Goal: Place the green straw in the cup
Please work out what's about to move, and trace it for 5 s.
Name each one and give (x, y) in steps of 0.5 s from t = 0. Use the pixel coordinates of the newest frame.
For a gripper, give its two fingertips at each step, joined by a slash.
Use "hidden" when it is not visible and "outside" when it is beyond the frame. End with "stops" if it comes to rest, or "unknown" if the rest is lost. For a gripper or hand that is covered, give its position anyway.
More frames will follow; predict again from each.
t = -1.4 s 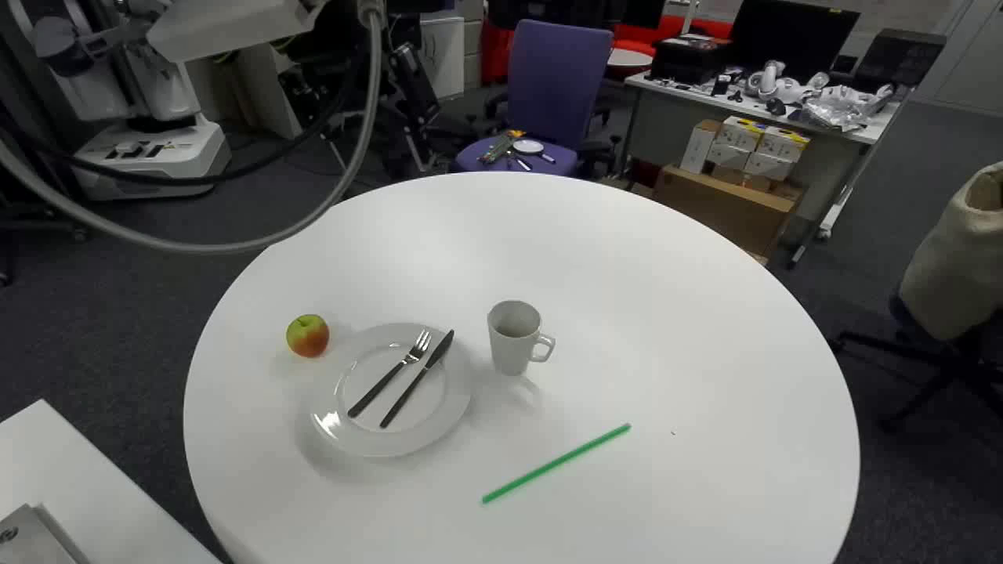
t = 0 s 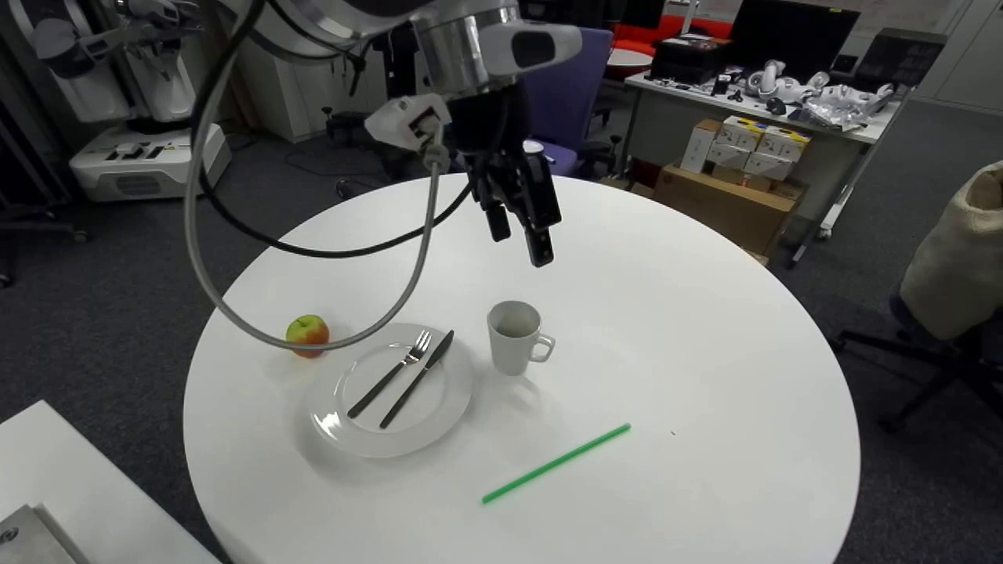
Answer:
gripper: (547, 263)/(507, 241) (553, 294)/(514, 269) (552, 296)/(513, 271) (564, 345)/(526, 310) (574, 399)/(533, 353) (582, 429)/(544, 380) (579, 429)/(541, 380) (568, 448)/(531, 400) (572, 475)/(536, 426) (578, 498)/(543, 446) (576, 493)/(555, 456)

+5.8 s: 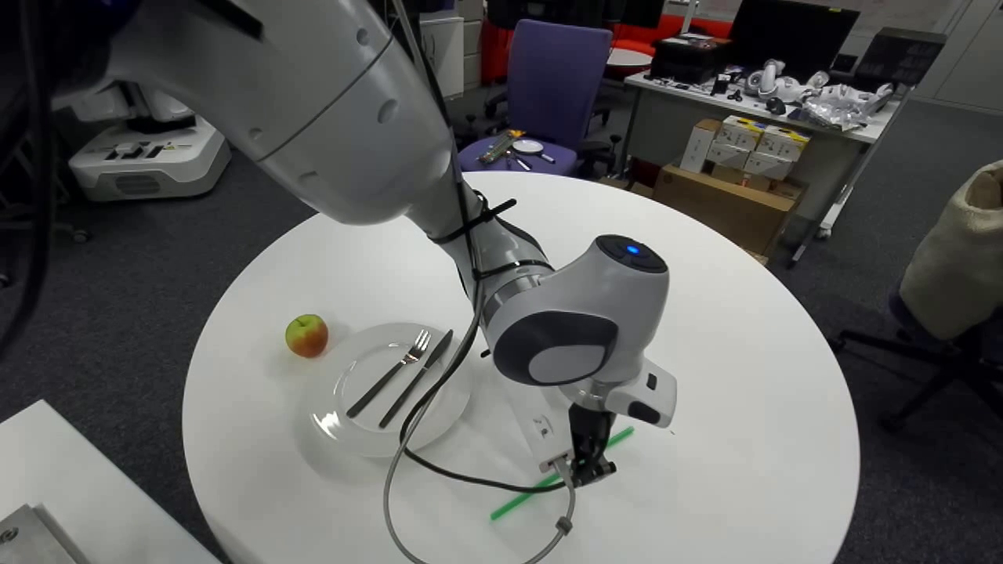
green straw: (563, 472) (563, 472) (563, 472) (574, 467) (619, 398) (651, 325) (624, 266) (596, 232) (566, 272) (555, 293) (551, 297)
gripper: (574, 485)/(560, 459) (573, 488)/(559, 459) (576, 482)/(565, 463) (576, 470)/(576, 469) (640, 410)/(640, 410) (648, 327)/(648, 327) (623, 254)/(623, 253) (592, 233)/(592, 233) (559, 281)/(559, 281) (552, 299)/(552, 299) (558, 316)/(546, 299)

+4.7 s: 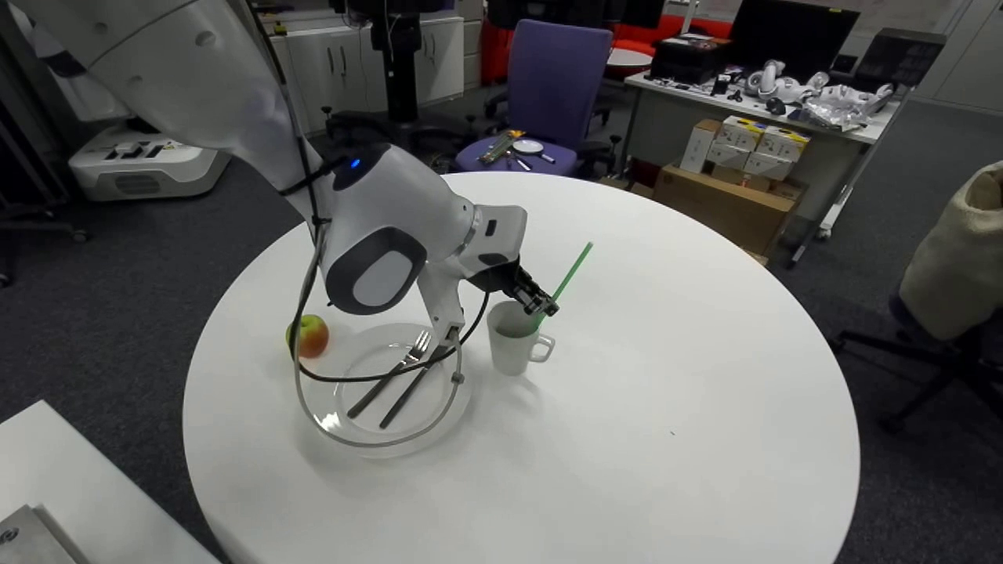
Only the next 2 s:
gripper: (554, 309)/(550, 303) (562, 311)/(543, 286) (553, 284)/(526, 248) (517, 333)/(490, 289) (470, 410)/(435, 368)

